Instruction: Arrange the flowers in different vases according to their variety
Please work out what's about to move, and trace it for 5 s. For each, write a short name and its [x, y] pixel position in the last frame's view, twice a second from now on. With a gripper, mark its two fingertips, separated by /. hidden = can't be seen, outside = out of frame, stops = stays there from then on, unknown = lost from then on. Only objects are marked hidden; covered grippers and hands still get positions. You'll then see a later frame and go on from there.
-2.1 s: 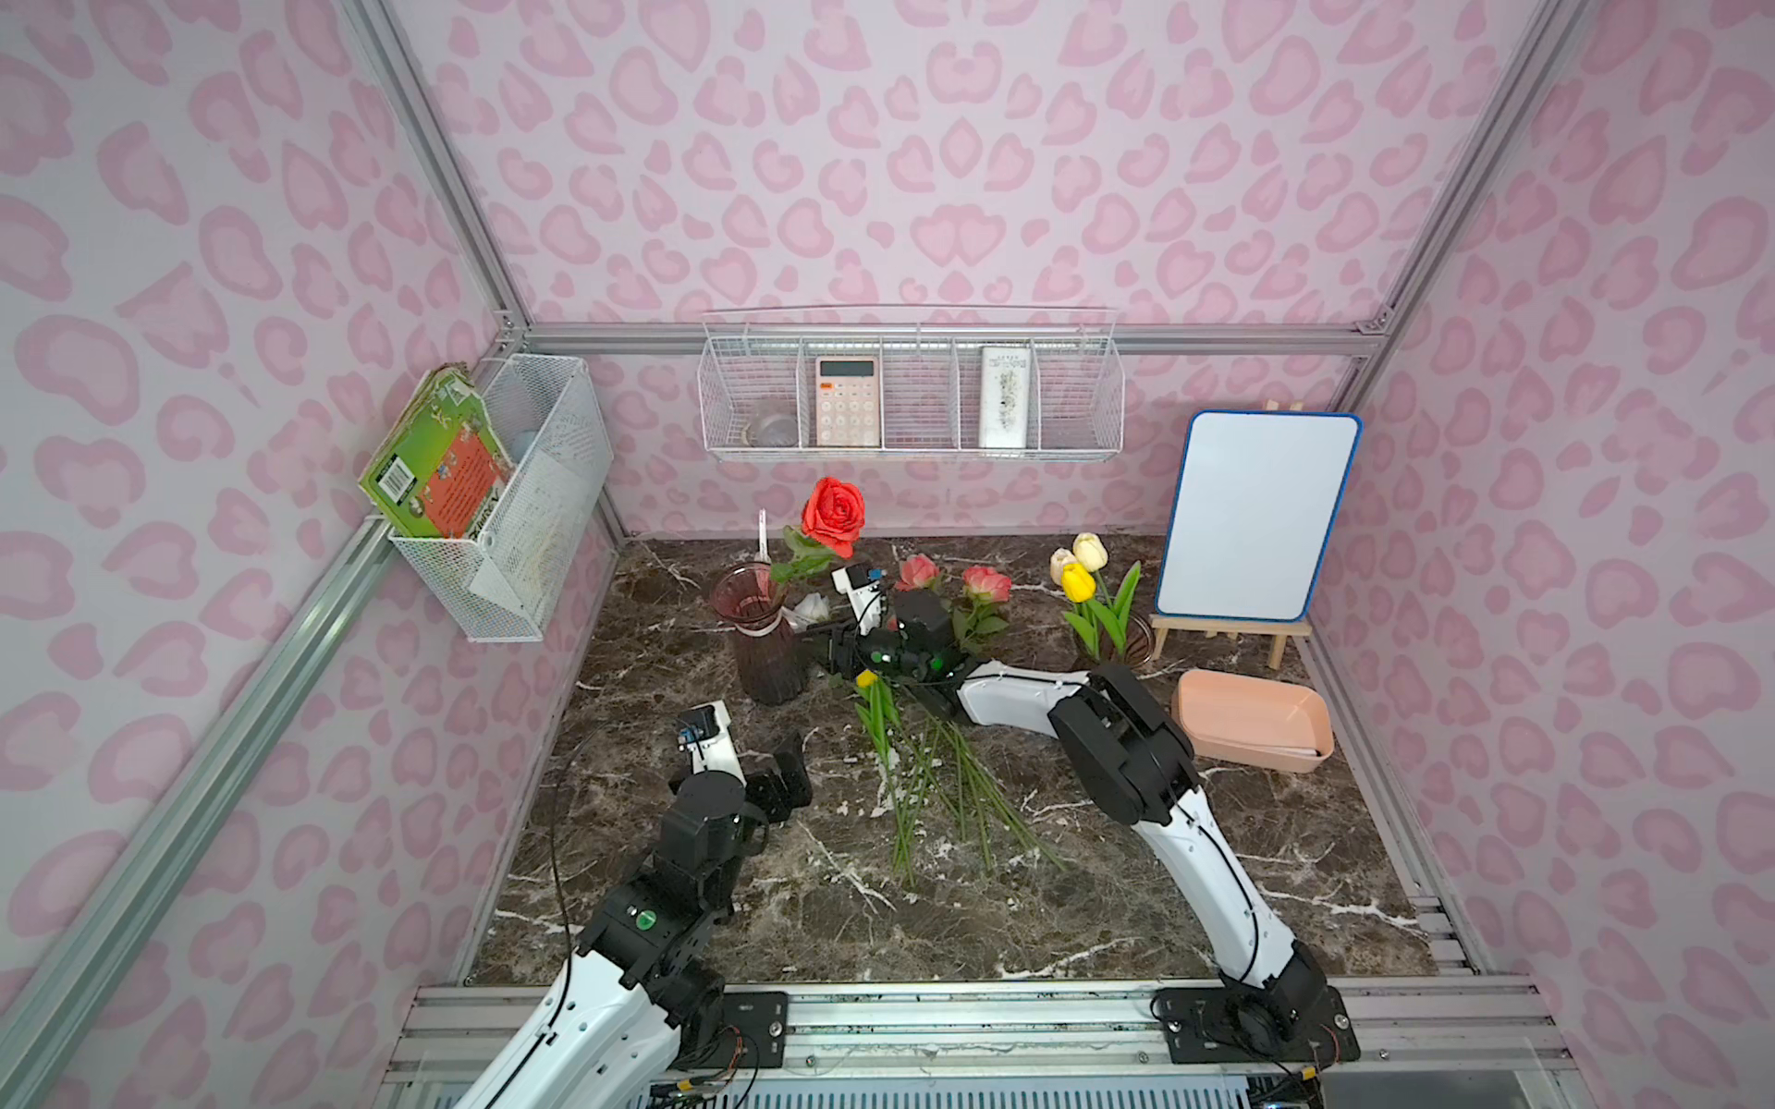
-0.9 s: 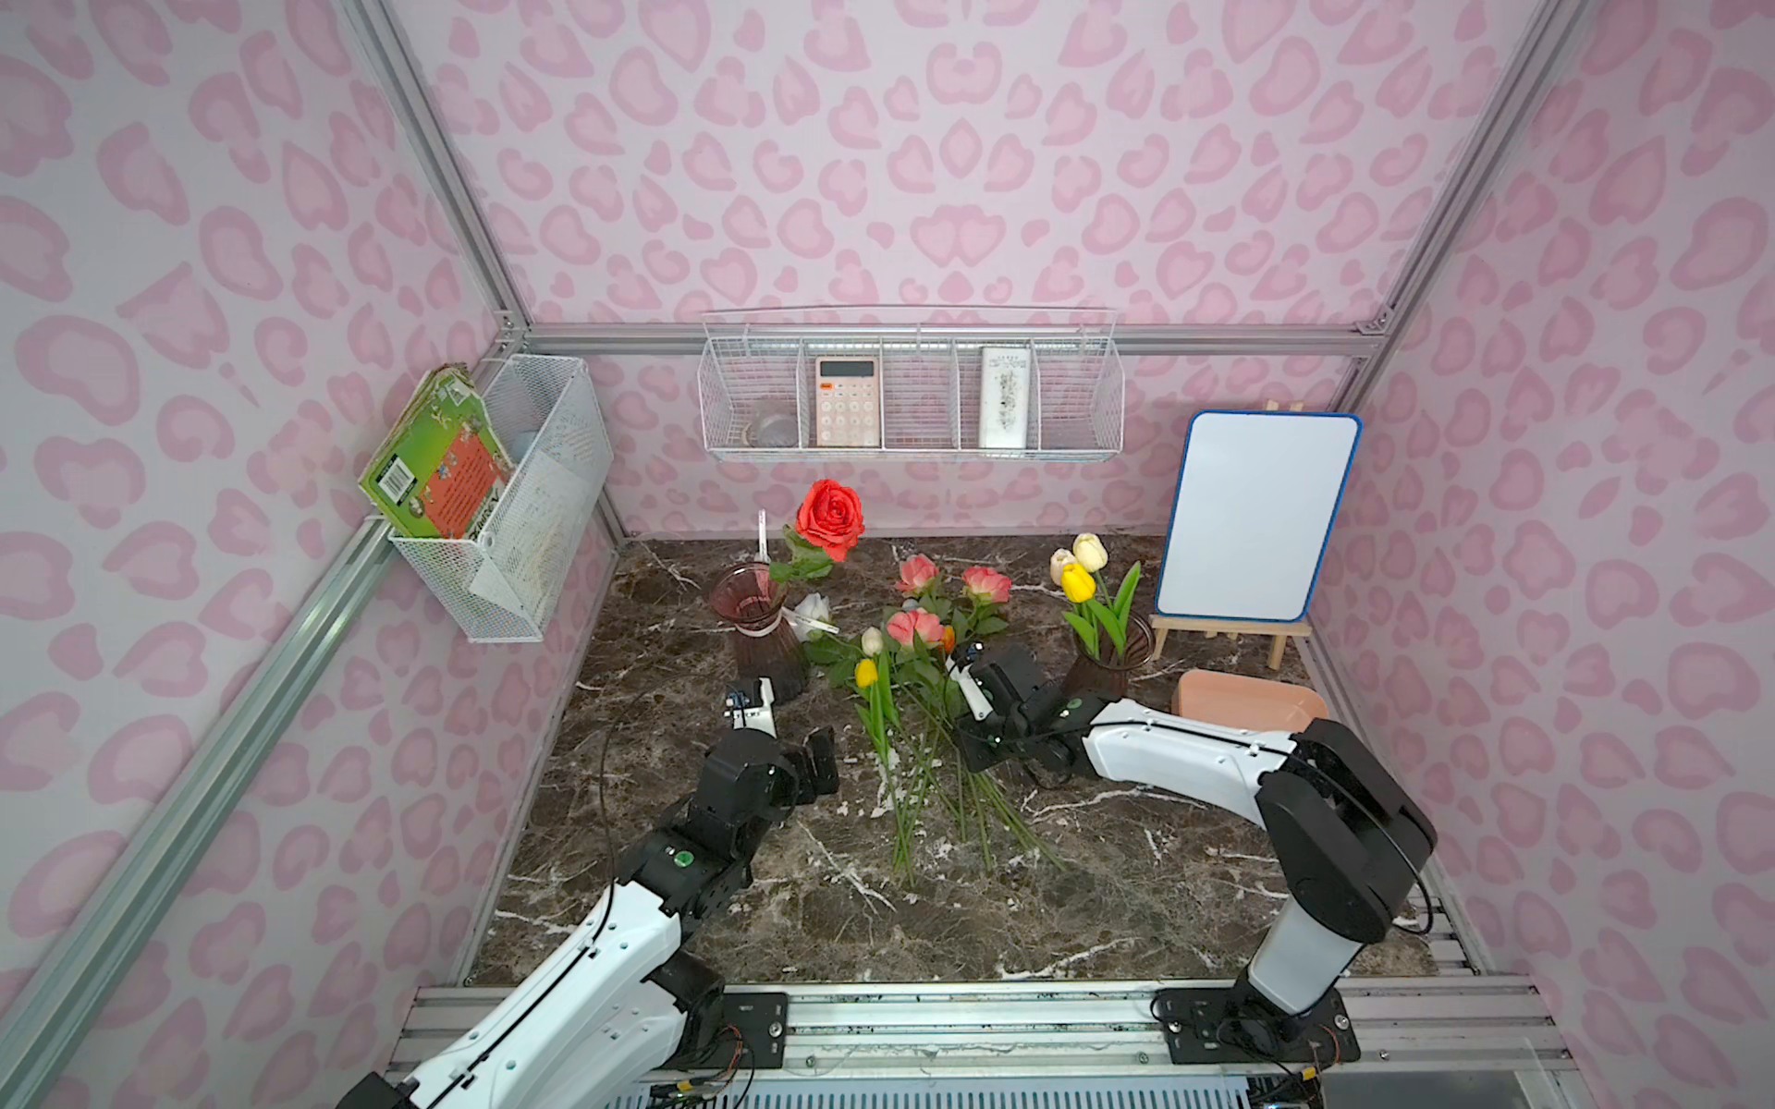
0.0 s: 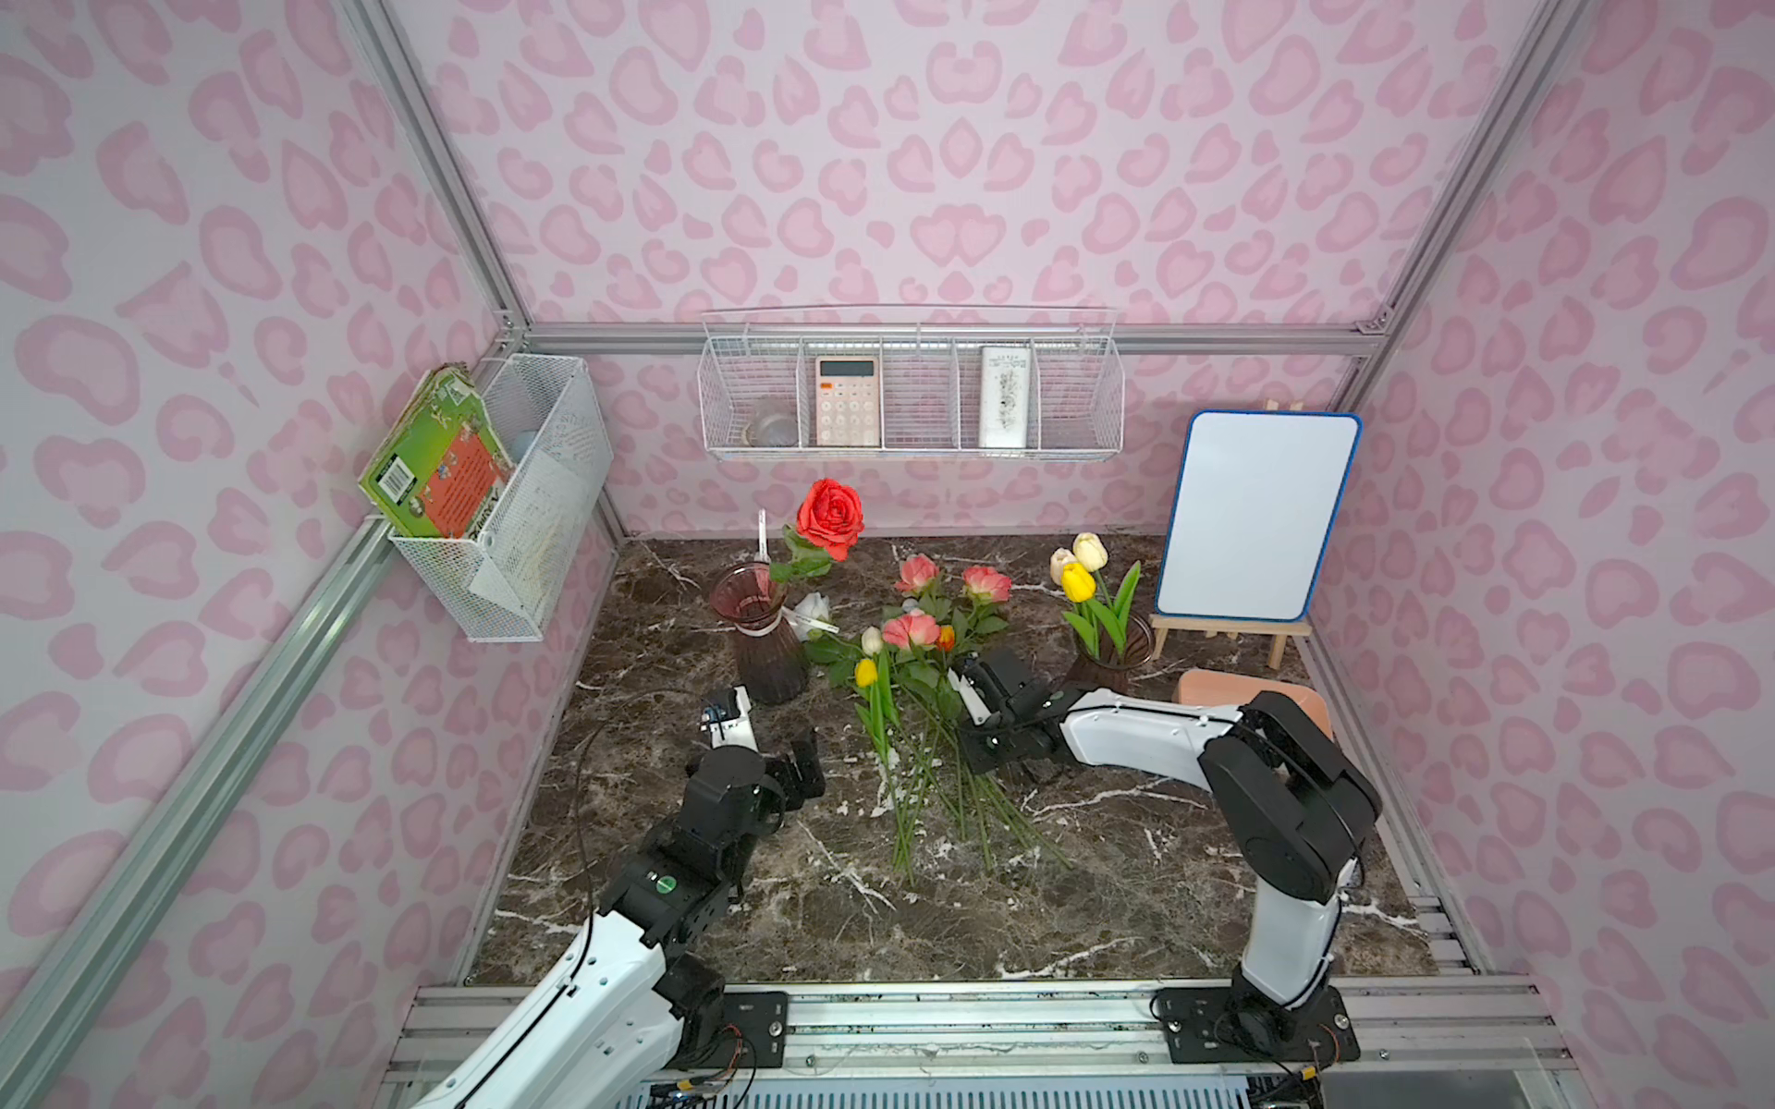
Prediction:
pink rose: [932, 704] [942, 660] [933, 515] [879, 393] [763, 347] [735, 402] [742, 487] [728, 511] stops
robot's left gripper: [740, 744]/[812, 732] [728, 753]/[797, 733] [719, 766]/[785, 738] [709, 773]/[774, 742] [698, 782]/[762, 747] [693, 786]/[758, 751] [691, 786]/[757, 750] [698, 778]/[764, 746] [736, 762]/[800, 741] [794, 808]/[857, 796] [807, 797]/[874, 789]
robot's right gripper: [962, 747]/[972, 742] [965, 715]/[968, 714] [945, 621]/[948, 620] [848, 512]/[851, 510] [733, 458]/[735, 455] [715, 482]/[717, 480] [717, 528]/[740, 516] [750, 529]/[775, 517] [827, 568]/[855, 545] [929, 689]/[959, 665] [964, 731]/[989, 718]

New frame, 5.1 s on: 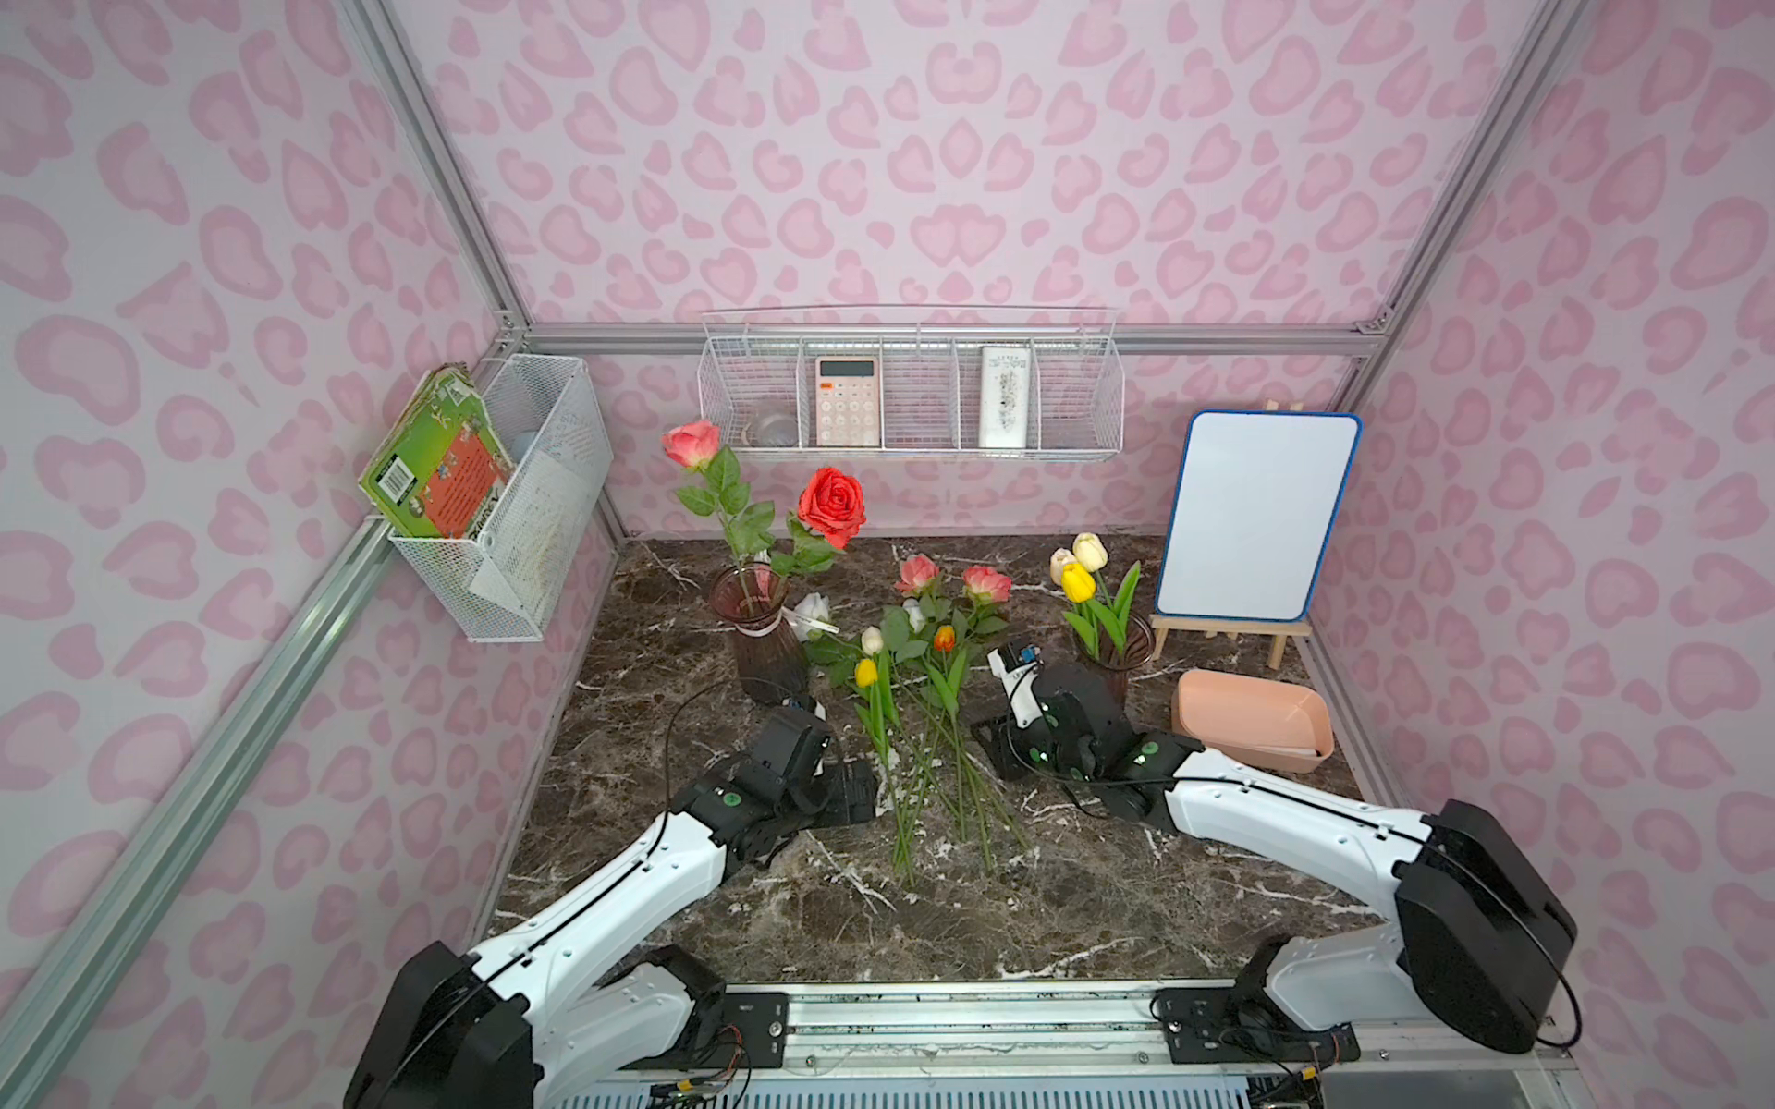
orange tulip: [951, 704] [951, 704] [951, 704] [951, 704] [943, 682] [957, 648] [964, 612] [1124, 499] [1141, 490] [1118, 578] [1098, 638]
robot's left gripper: [808, 794]/[875, 786] [803, 761]/[870, 758] [801, 754]/[869, 752] stops
robot's right gripper: [971, 728]/[991, 720] [965, 730]/[979, 727] [948, 735]/[956, 734] [945, 738]/[954, 736] [953, 723]/[954, 723] [961, 721]/[963, 721] [962, 681]/[964, 680] [1100, 569]/[1102, 568] [1132, 544]/[1134, 544] [1113, 594]/[1138, 587] [1112, 666]/[1164, 654]

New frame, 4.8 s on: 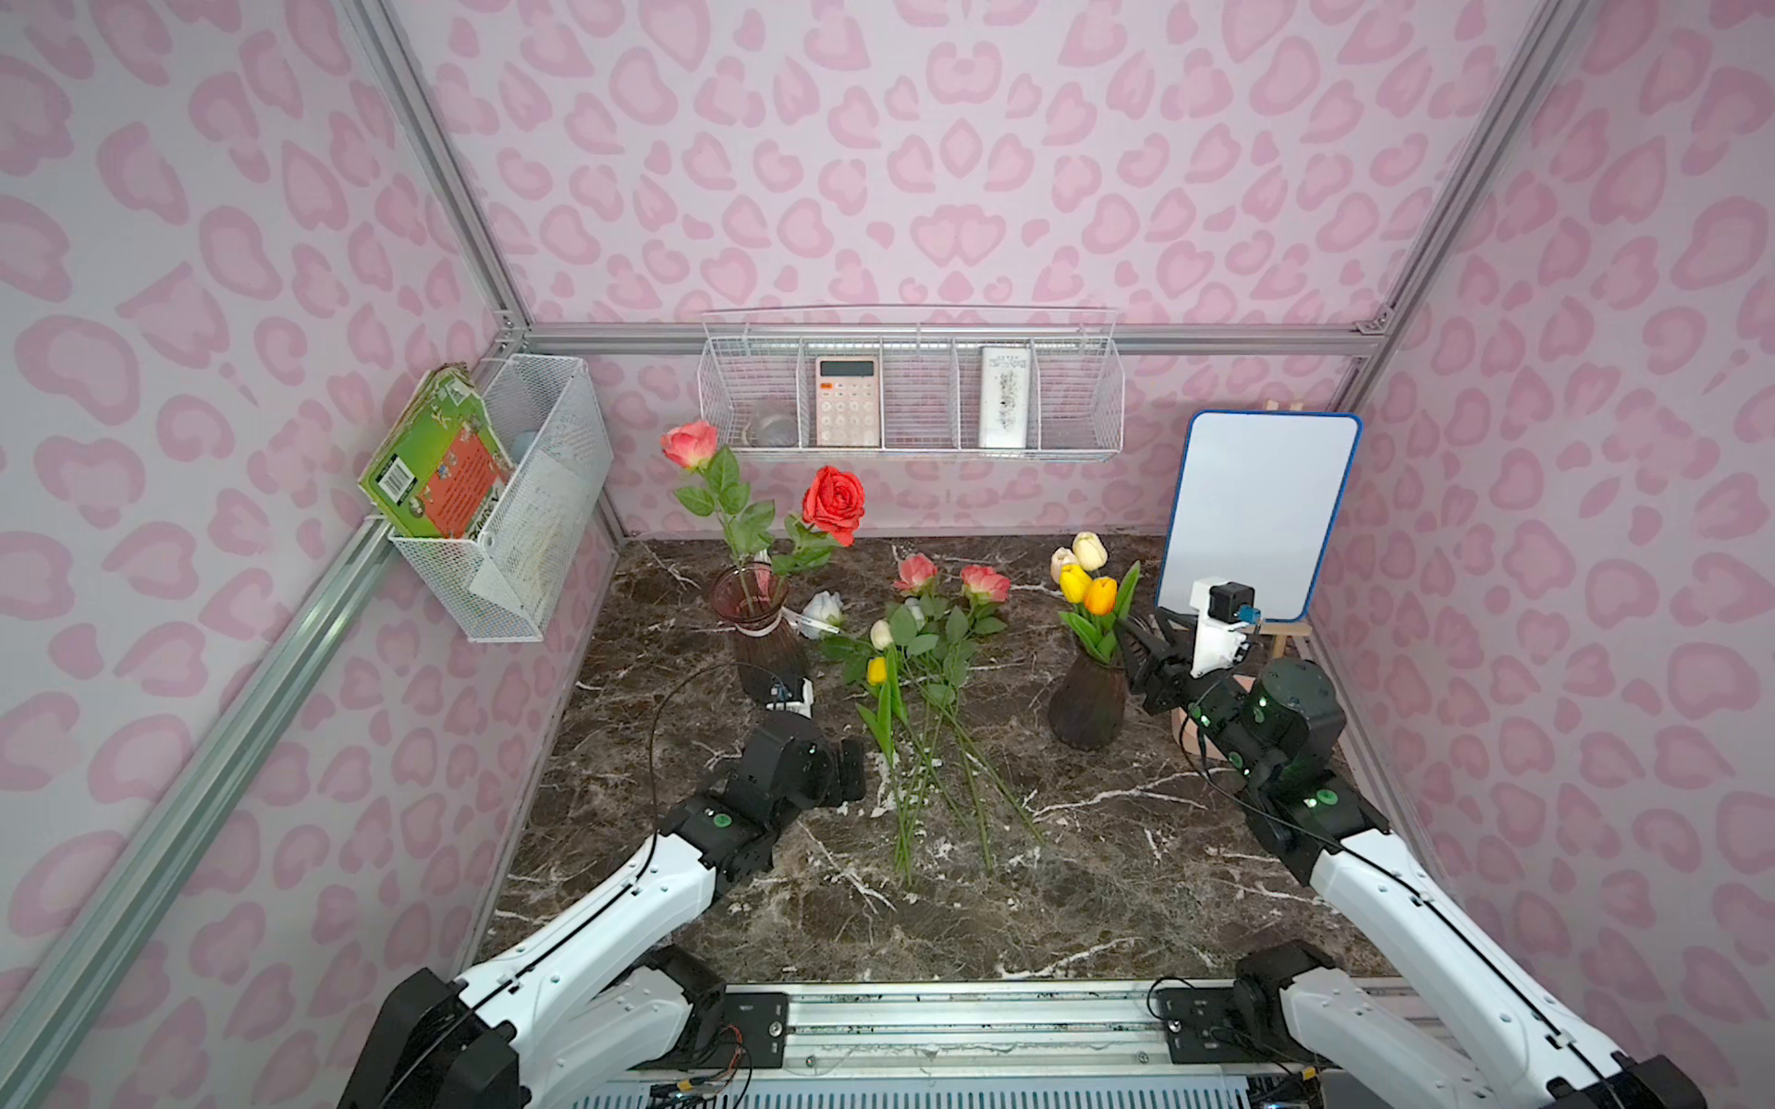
orange tulip: [1098, 638] [1096, 638] [1096, 638] [1081, 614] [1065, 584] [1057, 568] stops
yellow tulip: [887, 735] [887, 735] [887, 735] [887, 735] [887, 735] [887, 735] [887, 735] [887, 735] [927, 684] [997, 585] [1080, 465]
dark tapered glass vase: [1093, 688] [1093, 688] [1093, 688] [1078, 665] [1063, 637] [1057, 621] stops
robot's left gripper: [793, 751]/[861, 748] [794, 751]/[862, 749] [792, 749]/[860, 747] [788, 748]/[856, 746] [793, 752]/[860, 749] [840, 766]/[893, 765] [861, 793]/[898, 793] [883, 786]/[899, 786] [898, 753]/[901, 754] [994, 655]/[997, 656] [1087, 522]/[1091, 522]
robot's right gripper: [1116, 623]/[1154, 613] [1108, 718]/[1164, 710] [1089, 736]/[1135, 737] [1070, 708]/[1104, 711] [1046, 664]/[1077, 670] [1040, 677]/[1076, 683] [1063, 717]/[1106, 714] [1053, 714]/[1093, 710] [1050, 708]/[1089, 702] [1063, 704]/[1107, 699] [1069, 701]/[1116, 696]

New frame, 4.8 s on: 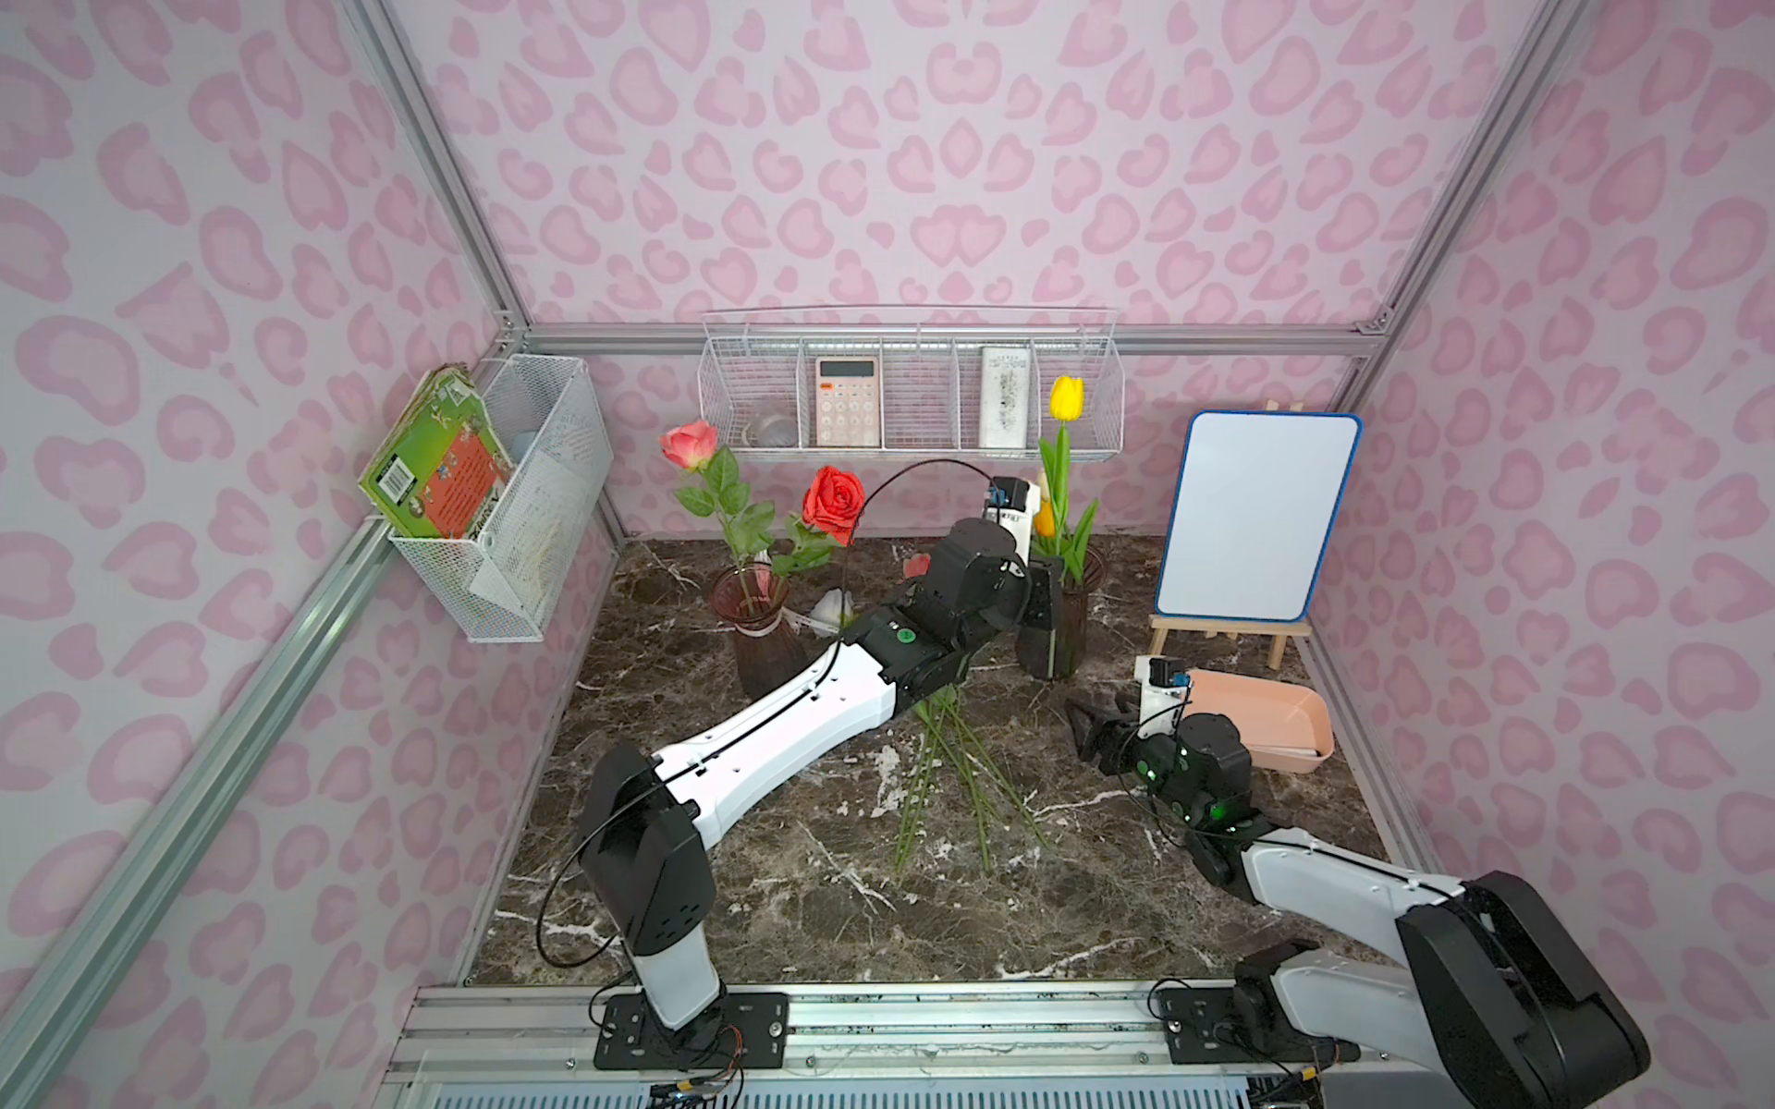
yellow tulip: [1057, 494] [1115, 421] [1112, 441] [1071, 538] [1062, 557] stops
cream-white tulip: [918, 693] [918, 693] [918, 693] [918, 693] [918, 693] [918, 693] [918, 693] [918, 694] [916, 690] [920, 662] [975, 589]
robot's left gripper: [1058, 561]/[1062, 562] [1109, 482]/[1113, 483] [1100, 493]/[1104, 494] [1042, 472]/[1098, 482] [915, 601]/[991, 622] [790, 725]/[864, 725] [750, 738]/[825, 728] stops
robot's right gripper: [1068, 702]/[1114, 697] [1068, 703]/[1115, 697] [1067, 701]/[1114, 695] [1069, 699]/[1116, 692] [1026, 711]/[1072, 696] [946, 723]/[974, 703] [929, 732]/[948, 720] [932, 750]/[945, 742] [936, 743]/[937, 742] [930, 722]/[931, 721] [971, 653]/[972, 652]

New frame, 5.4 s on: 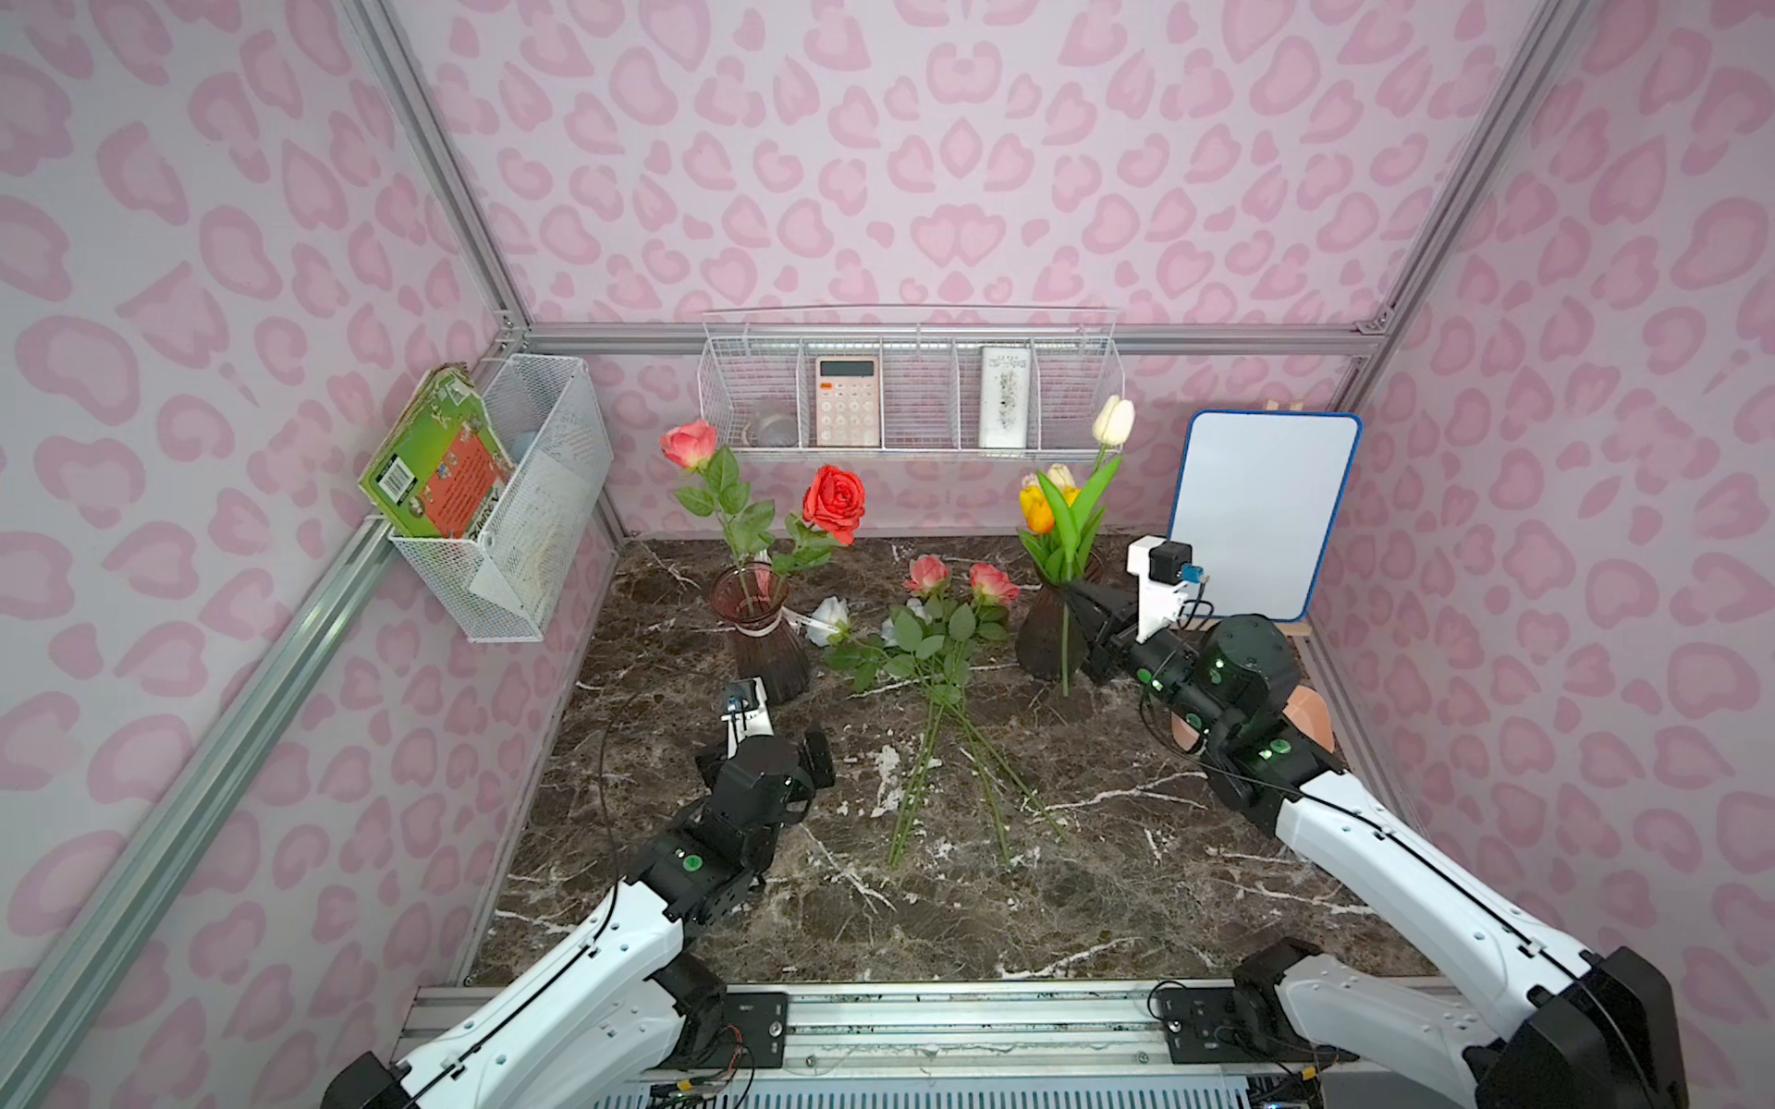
cream-white tulip: [1079, 518] [1198, 424] [1129, 413] [1087, 513] [1082, 568] [1087, 585] stops
blue-white rose: [893, 679] [893, 679] [893, 679] [893, 679] [893, 679] [893, 679] [893, 679] [893, 679] [894, 680] [896, 682] [910, 632]
robot's left gripper: [742, 734]/[817, 723] [742, 735]/[817, 724] [743, 736]/[818, 724] [748, 736]/[822, 726] [759, 736]/[833, 728] [776, 734]/[848, 730] [790, 734]/[861, 731] [790, 731]/[861, 727] [786, 729]/[858, 726] [779, 730]/[851, 725] [816, 704]/[886, 700]
robot's right gripper: [1064, 585]/[1065, 584] [1160, 493]/[1162, 493] [1105, 474]/[1107, 474] [1064, 541]/[1079, 534] [1076, 562]/[1111, 552] [1081, 627]/[1138, 616] [1022, 735]/[1065, 717] [1005, 762]/[1034, 747] [996, 779]/[1018, 766] [994, 763]/[996, 761] [1007, 740]/[1009, 738]

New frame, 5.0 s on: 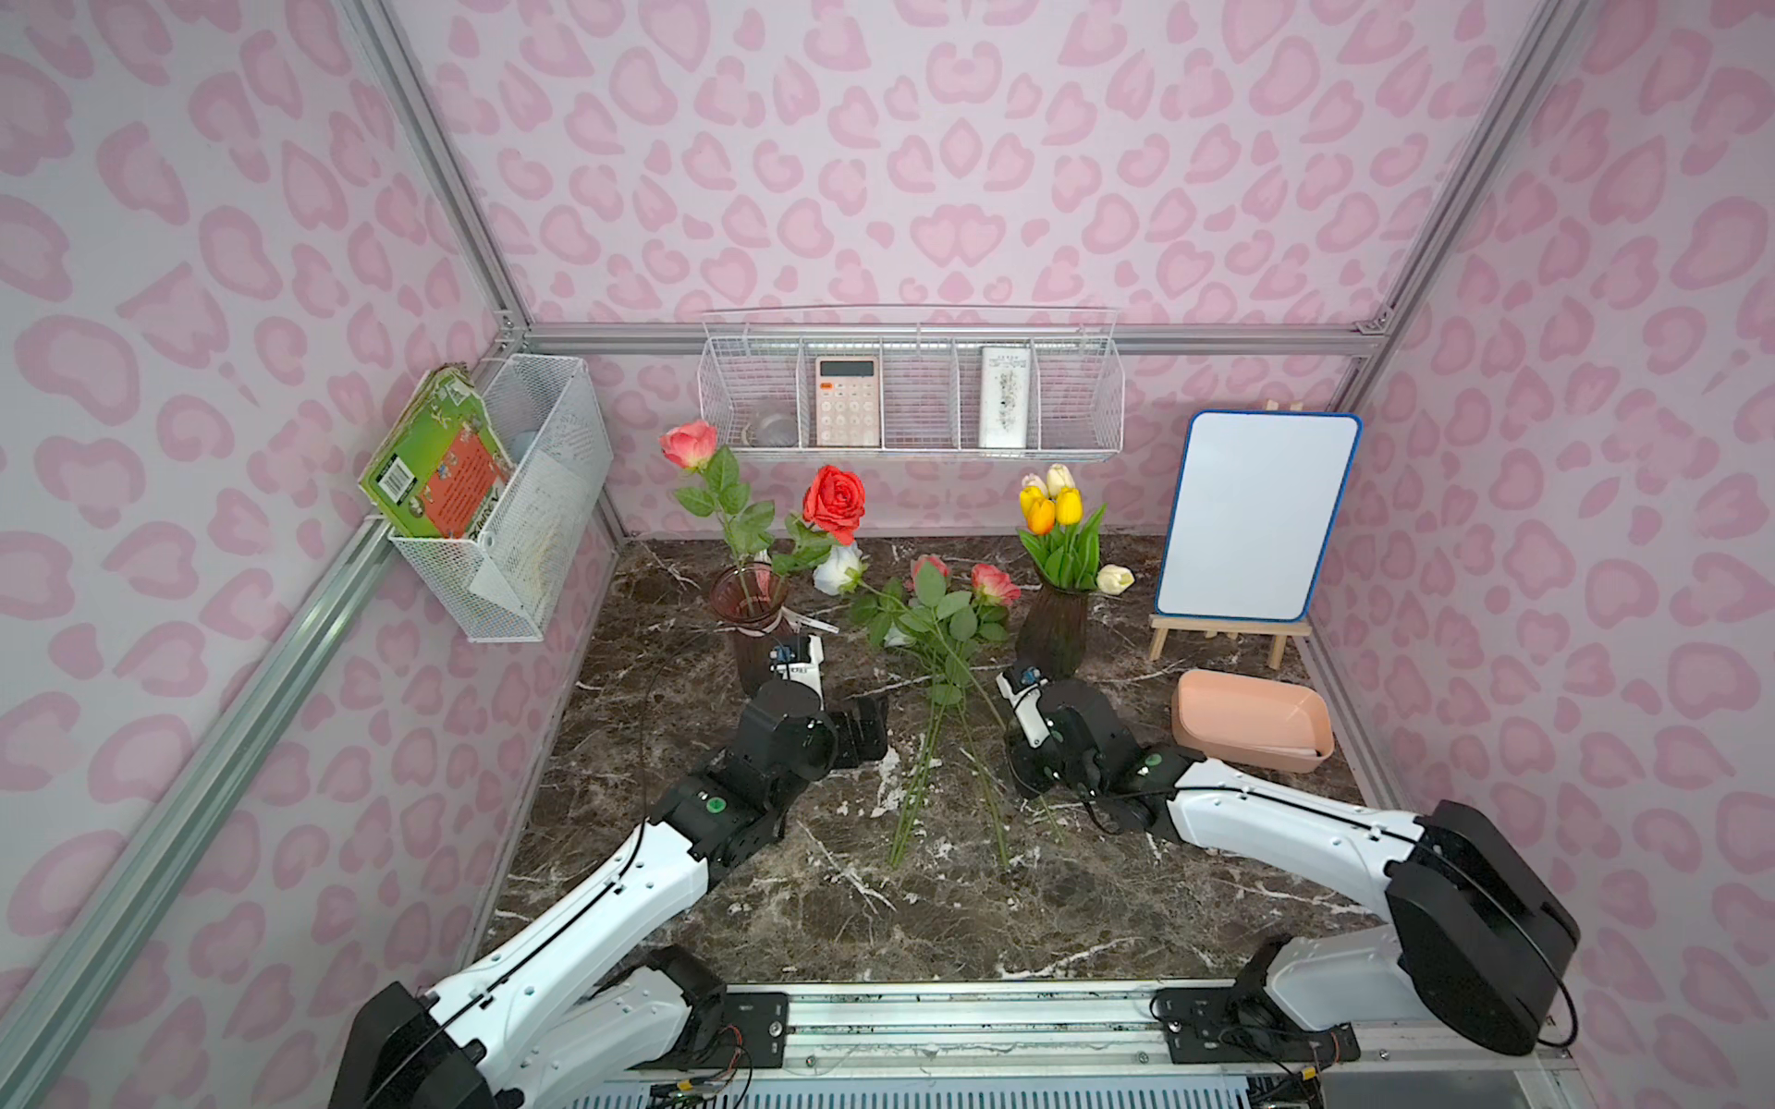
blue-white rose: [910, 632] [962, 585] [965, 571] [900, 489] [835, 408] [746, 356] [657, 305] [678, 339] [679, 476] [701, 474] [707, 471]
robot's left gripper: [816, 704]/[886, 700] [937, 670]/[990, 669] [1018, 652]/[1032, 652] [1017, 630]/[1020, 631] [890, 512]/[895, 514] [738, 446]/[744, 447] [710, 403]/[716, 403] [724, 430]/[729, 430] [690, 495]/[747, 490] [668, 601]/[738, 583] [812, 707]/[874, 714]
robot's right gripper: [1007, 740]/[1009, 738] [1042, 745]/[1044, 744] [1044, 745]/[1046, 744] [1027, 753]/[1051, 736] [1015, 777]/[1065, 749] [1010, 780]/[1063, 752] [1012, 784]/[1066, 757] [1010, 784]/[1063, 759] [999, 783]/[1052, 757] [995, 787]/[1047, 764] [1002, 749]/[1060, 739]

